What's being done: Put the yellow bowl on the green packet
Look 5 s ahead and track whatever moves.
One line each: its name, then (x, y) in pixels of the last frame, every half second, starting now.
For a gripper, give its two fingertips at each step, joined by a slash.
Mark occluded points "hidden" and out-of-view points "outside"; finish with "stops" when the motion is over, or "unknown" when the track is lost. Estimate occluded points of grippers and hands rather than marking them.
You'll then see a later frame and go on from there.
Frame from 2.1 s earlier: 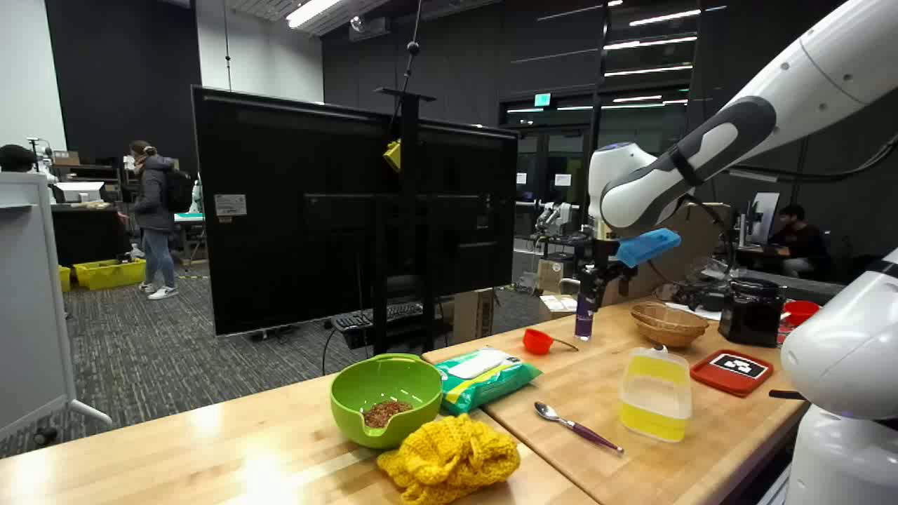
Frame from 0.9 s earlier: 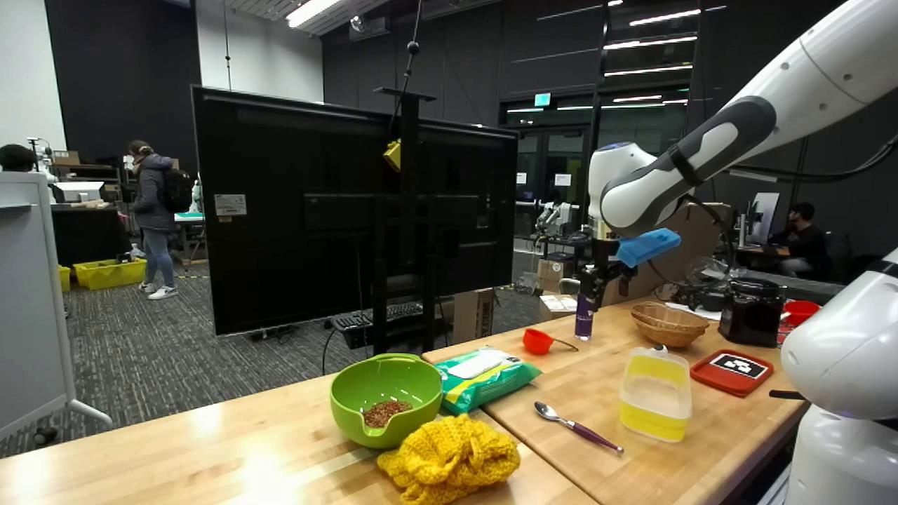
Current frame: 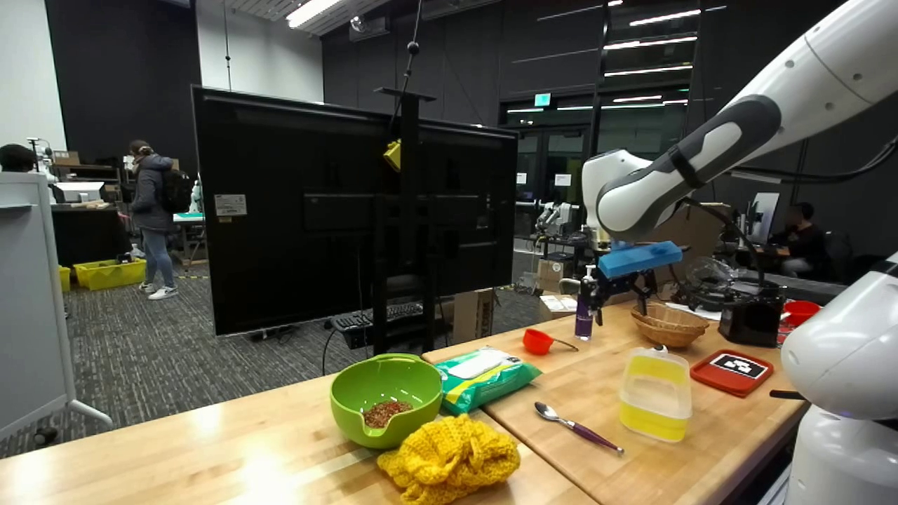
yellow plastic container: (655, 397) (655, 397) (655, 397) (655, 397) (655, 397) (655, 397) (654, 395) (651, 390) (649, 385) (646, 378) (631, 345)
gripper: (641, 314)/(601, 324) (648, 340)/(603, 346) (649, 339)/(603, 345) (646, 344)/(601, 347) (644, 358)/(599, 359) (637, 375)/(593, 374) (631, 394)/(590, 391) (614, 392)/(595, 391) (604, 389)/(602, 389) (608, 382)/(606, 382) (600, 354)/(598, 354)

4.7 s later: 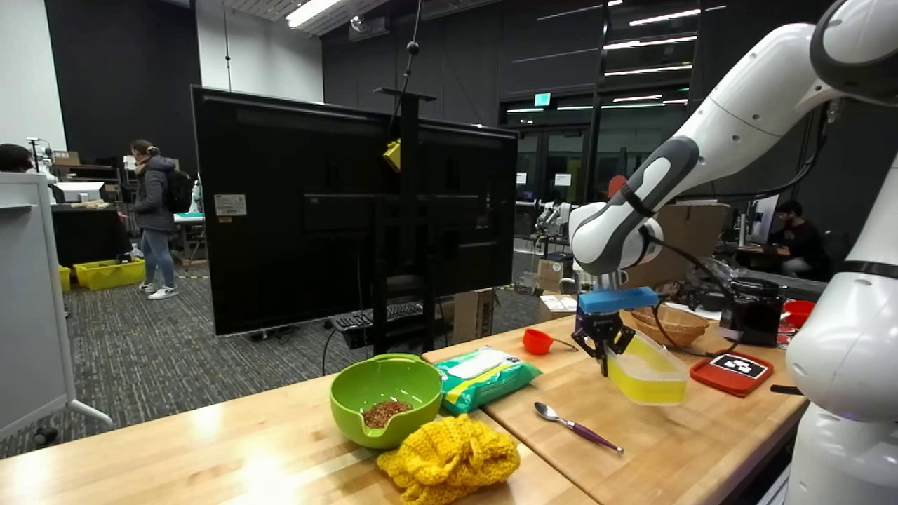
yellow plastic container: (644, 369) (624, 334) (600, 310) (577, 315) (554, 320) (533, 327) (516, 339) (507, 342) (499, 345) stops
gripper: (608, 374)/(606, 375) (592, 342)/(590, 343) (566, 321)/(564, 322) (548, 320)/(547, 321) (528, 329)/(526, 329) (506, 341)/(505, 342) (492, 355)/(491, 356) (484, 363)/(482, 364) (476, 362)/(475, 363) (471, 367)/(470, 368) (475, 365)/(464, 370)

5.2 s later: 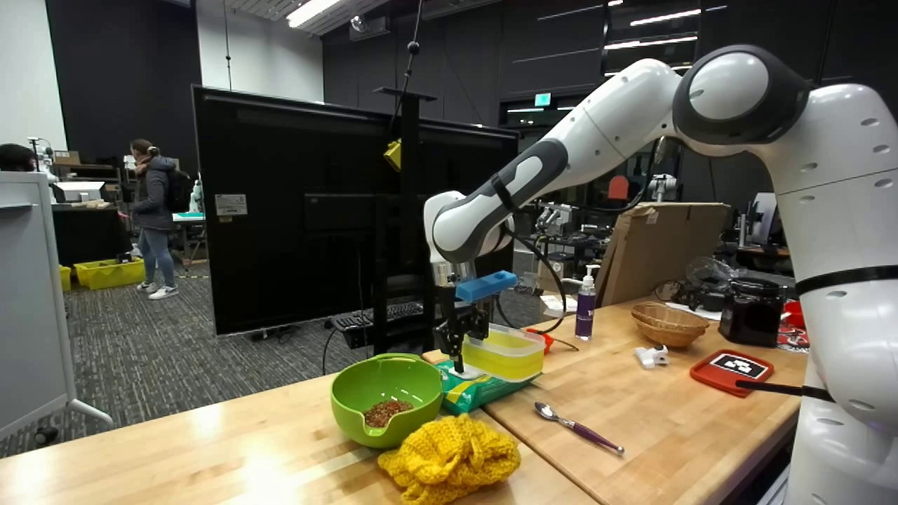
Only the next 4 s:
gripper: (477, 362)/(461, 370) (482, 352)/(453, 367) (486, 339)/(458, 355) (494, 308)/(465, 321) (520, 279)/(490, 286) (552, 280)/(520, 287) (572, 300)/(537, 308) (581, 320)/(542, 331) (598, 345)/(557, 357)

